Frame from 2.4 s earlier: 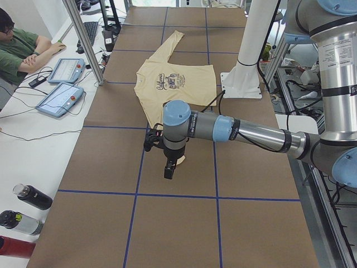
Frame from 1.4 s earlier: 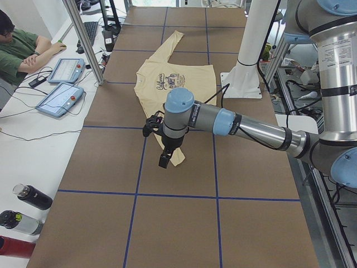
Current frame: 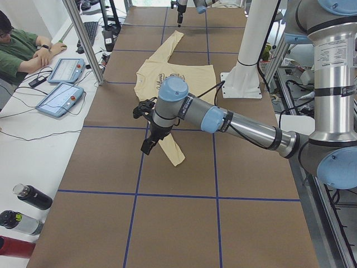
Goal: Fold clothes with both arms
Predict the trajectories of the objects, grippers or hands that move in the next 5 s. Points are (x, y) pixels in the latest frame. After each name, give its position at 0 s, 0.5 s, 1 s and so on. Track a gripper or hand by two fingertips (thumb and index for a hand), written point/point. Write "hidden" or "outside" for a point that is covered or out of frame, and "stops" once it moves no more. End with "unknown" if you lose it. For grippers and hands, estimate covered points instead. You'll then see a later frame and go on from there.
robot's left gripper: (146, 153)/(160, 140) (147, 155)/(160, 142) (147, 156)/(160, 142) (147, 156)/(160, 142) (147, 156)/(160, 142) (147, 156)/(160, 143) (147, 157)/(160, 143) stops
robot's right gripper: (179, 27)/(178, 23) (177, 30)/(176, 27) (176, 32)/(175, 29) (176, 33)/(176, 31) (176, 32)/(176, 32) (173, 29)/(173, 29) (163, 26)/(163, 26) (154, 39)/(154, 39) (145, 56)/(145, 56) (146, 76)/(147, 76) (142, 81)/(147, 76)

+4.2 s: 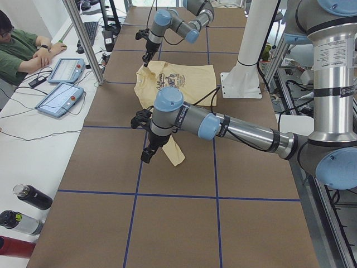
hand on the left: (47, 51)/(47, 61) (47, 51)/(47, 61) (46, 51)/(47, 61) (43, 52)/(44, 59) (39, 52)/(41, 57) (36, 53)/(39, 56) stops
robot's left gripper: (147, 161)/(160, 147) (147, 161)/(160, 147) (139, 152)/(153, 139) (137, 143)/(152, 132) (158, 144)/(170, 133) (172, 152)/(182, 140) (176, 158)/(185, 148) (175, 160)/(182, 153) (178, 158)/(184, 153) (181, 159)/(186, 154) (181, 159)/(185, 155)
robot's right gripper: (145, 66)/(145, 66) (145, 80)/(147, 78) (140, 80)/(147, 74) (141, 69)/(148, 63) (150, 50)/(153, 44) (158, 32)/(159, 27) (164, 20)/(163, 14) stops

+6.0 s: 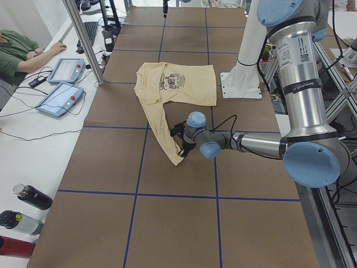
yellow long-sleeve shirt: (172, 92) (172, 90) (173, 88) (173, 87) (174, 86) stops
robot's left gripper: (184, 156)/(184, 156) (180, 139)/(180, 139) (165, 106)/(165, 106) (156, 72)/(157, 72) (151, 49)/(151, 49) (161, 47)/(161, 46) (162, 45)/(163, 41) (162, 50)/(164, 42) (167, 70)/(171, 61) (179, 86)/(183, 76) (197, 97)/(200, 87)
robot's right gripper: (165, 18)/(165, 13) (165, 18)/(164, 13) (165, 18)/(164, 13) (165, 18)/(164, 13) (165, 17)/(164, 12) (164, 17)/(164, 12) (164, 18)/(164, 13) (164, 18)/(164, 13) (170, 27)/(171, 22) (184, 43)/(186, 38) (196, 50)/(198, 45)

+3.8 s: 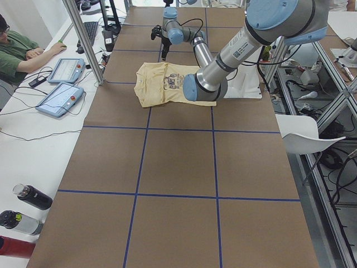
robot's left gripper: (164, 61)/(168, 52) (173, 81)/(178, 71) (189, 93)/(194, 83) (208, 102)/(209, 91) (212, 104)/(212, 97) (213, 106)/(213, 101) (214, 107)/(214, 102) (215, 106)/(215, 103) (215, 104)/(215, 104) stops
robot's right gripper: (166, 22)/(167, 17) (177, 37)/(179, 33) (193, 48)/(194, 43) (198, 51)/(200, 46) (199, 52)/(200, 46) (199, 52)/(200, 46) (199, 52)/(201, 46) (199, 52)/(201, 47) (202, 54)/(203, 49) (206, 60)/(208, 54) (210, 63)/(210, 60)

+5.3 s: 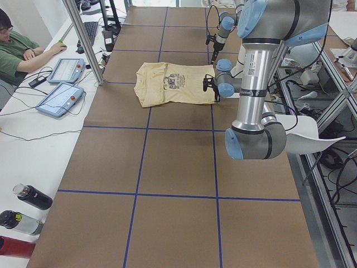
yellow long-sleeve shirt: (175, 84) (175, 84) (175, 84) (175, 84) (175, 83) (177, 82) (191, 79) (186, 83) (182, 86) (179, 86) (179, 87)
hand on the left: (32, 51)/(34, 57) (32, 51)/(34, 57) (32, 51)/(34, 57) (32, 51)/(34, 57) (32, 51)/(35, 57) (32, 51)/(35, 56) (33, 52)/(36, 56) (34, 52)/(37, 56) (34, 52)/(37, 56) (33, 52)/(36, 56) (41, 50)/(45, 54)
robot's left gripper: (216, 102)/(216, 102) (216, 101)/(216, 101) (216, 101)/(216, 101) (216, 101)/(216, 100) (216, 100)/(216, 100) (221, 91)/(221, 91) (235, 70)/(235, 70) (217, 78)/(217, 78) (189, 80)/(189, 80) (175, 86)/(175, 86) (168, 99)/(168, 99)
robot's right gripper: (211, 64)/(212, 61) (213, 66)/(213, 63) (212, 67)/(213, 65) (212, 67)/(212, 65) (212, 66)/(212, 66) (211, 59)/(211, 59) (221, 37)/(221, 37) (206, 42)/(207, 42) (183, 44)/(183, 44) (169, 50)/(169, 50) (163, 59)/(163, 59)

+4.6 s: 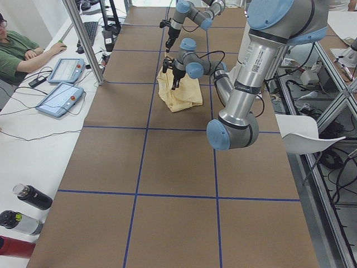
yellow long-sleeve shirt: (178, 87) (179, 87) (179, 87) (179, 87) (179, 87) (179, 87) (179, 87) (178, 88) (176, 88) (169, 93) (161, 98)
hand on the left: (33, 52)/(36, 56) (43, 49)/(47, 53) (53, 46)/(58, 49) (59, 44)/(65, 48) (54, 46)/(59, 52) (50, 49)/(53, 56) (46, 50)/(48, 59) (46, 51)/(48, 59) (46, 51)/(48, 60) (35, 51)/(38, 58) (22, 50)/(27, 56)
robot's left gripper: (173, 90)/(173, 90) (167, 100)/(167, 100) (167, 101)/(168, 97) (174, 102)/(177, 92) (194, 102)/(196, 91) (200, 105)/(202, 96) (201, 105)/(202, 99) (201, 102)/(201, 102) (191, 104)/(191, 104) (156, 113)/(156, 113) (126, 104)/(126, 104)
robot's right gripper: (167, 53)/(167, 53) (163, 60)/(163, 59) (160, 60)/(163, 57) (158, 55)/(163, 50) stops

